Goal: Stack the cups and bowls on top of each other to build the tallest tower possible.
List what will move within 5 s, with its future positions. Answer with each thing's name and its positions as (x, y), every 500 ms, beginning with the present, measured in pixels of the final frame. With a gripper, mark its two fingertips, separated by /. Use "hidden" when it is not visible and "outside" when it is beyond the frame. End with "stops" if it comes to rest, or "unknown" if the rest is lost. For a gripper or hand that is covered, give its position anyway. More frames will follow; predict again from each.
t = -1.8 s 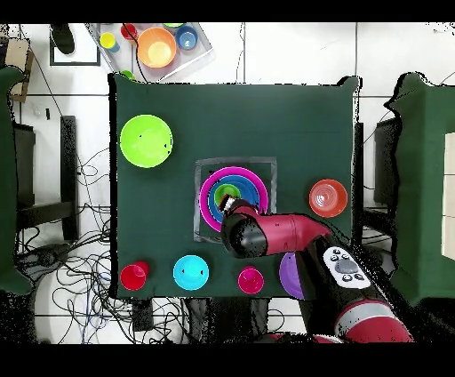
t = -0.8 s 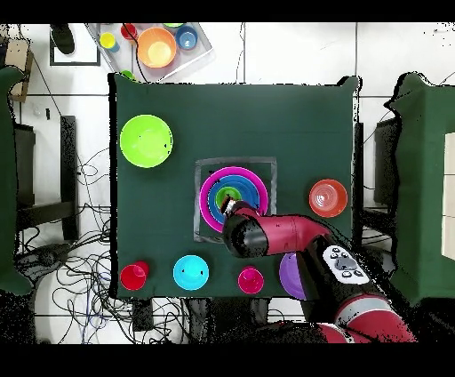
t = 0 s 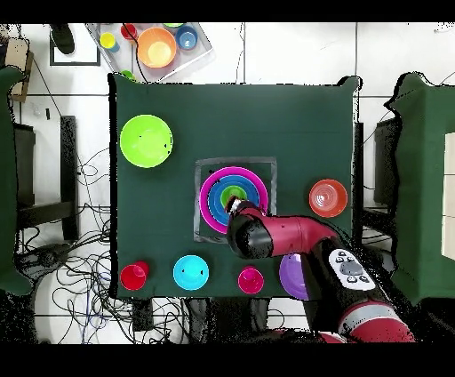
gripper: (246, 200)/(246, 200) (243, 204)/(243, 204) (243, 202)/(243, 202) (243, 195)/(255, 200) (249, 195)/(261, 202) (256, 203)/(268, 212) (288, 210)/(299, 221) (291, 216)/(303, 224) (276, 220)/(288, 226) (285, 225)/(298, 232) (277, 229)/(290, 234)

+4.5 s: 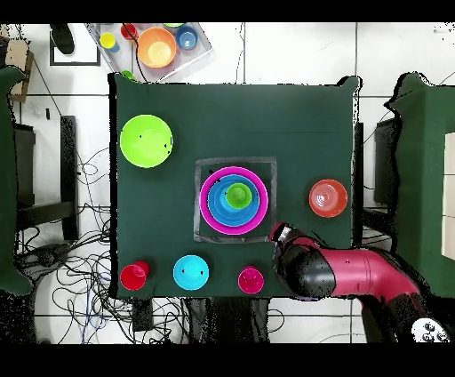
purple bowl: hidden (307, 272) (307, 272) (307, 272) (307, 272) (307, 272) (309, 272) (310, 273) (311, 273) (312, 273) (320, 273)
gripper: (285, 225)/(298, 232) (276, 229)/(288, 235) (262, 239)/(275, 244) (271, 246)/(284, 251) (276, 250)/(289, 255) (277, 247)/(289, 252) (281, 253)/(293, 258) (283, 259)/(295, 264) (282, 262)/(294, 266) (286, 266)/(294, 269) (293, 265)/(295, 265)

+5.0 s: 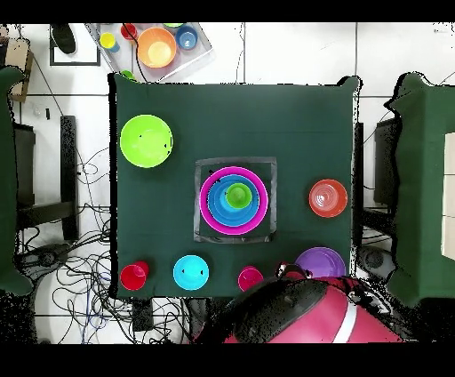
purple bowl: (320, 273) (323, 272) (324, 268) (314, 255) (287, 247) (265, 220) (255, 186) (264, 179) (261, 181) (252, 185) (249, 188)
gripper: (293, 265)/(295, 265) (297, 260)/(299, 260) (302, 253)/(302, 253) (294, 241)/(294, 241) (266, 229)/(266, 229) (241, 203)/(241, 203) (232, 170)/(232, 170) (244, 163)/(244, 163) (248, 168)/(248, 168) (231, 177)/(231, 177) (234, 175)/(234, 175)

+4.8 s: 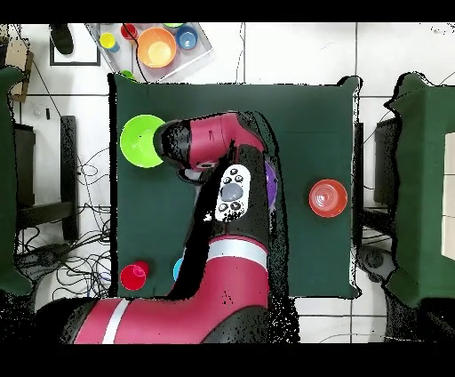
purple bowl: (246, 185) (254, 192) (250, 195) (240, 195) (243, 194) (248, 193) (245, 198) (239, 203) stops
gripper: (231, 174)/(231, 174) (238, 179)/(238, 179) (235, 182)/(235, 182) (224, 181)/(224, 181) (227, 178)/(227, 178) (233, 180)/(233, 180) (226, 188)/(226, 188) (223, 192)/(223, 192) (224, 193)/(224, 193) (224, 192)/(224, 192) (225, 188)/(225, 188)

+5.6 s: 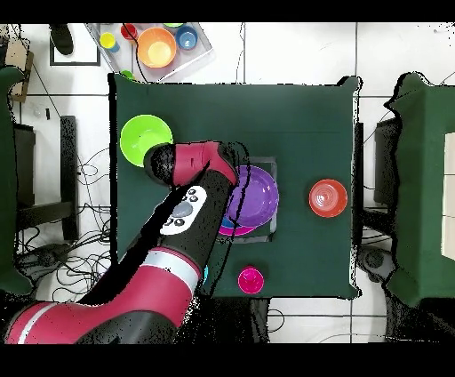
purple bowl: (247, 196) (246, 192) (242, 189) (242, 189) (242, 189) hidden (242, 189) stops
gripper: (222, 183)/(232, 190) (214, 183)/(223, 190) (202, 182)/(211, 190) (190, 171)/(200, 180) (193, 154)/(204, 165) (222, 148)/(232, 160) (219, 190)/(228, 204) (234, 222)/(241, 238) (258, 225)/(263, 240) (229, 224)/(236, 238) (201, 199)/(211, 213)

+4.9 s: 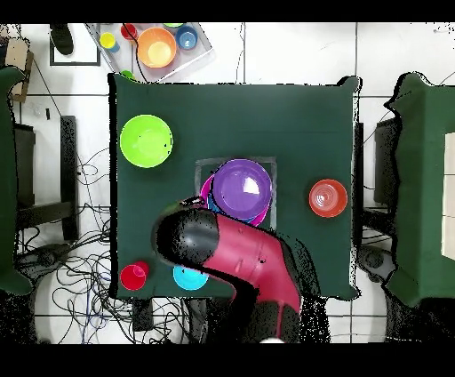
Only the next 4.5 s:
gripper: (203, 206)/(212, 220) (205, 156)/(215, 169) (220, 130)/(230, 142) (241, 120)/(252, 134) (244, 92)/(256, 107) (276, 76)/(290, 88) (323, 96)/(340, 104) (336, 107)/(352, 114) (329, 120)/(343, 127) (317, 142)/(331, 149)

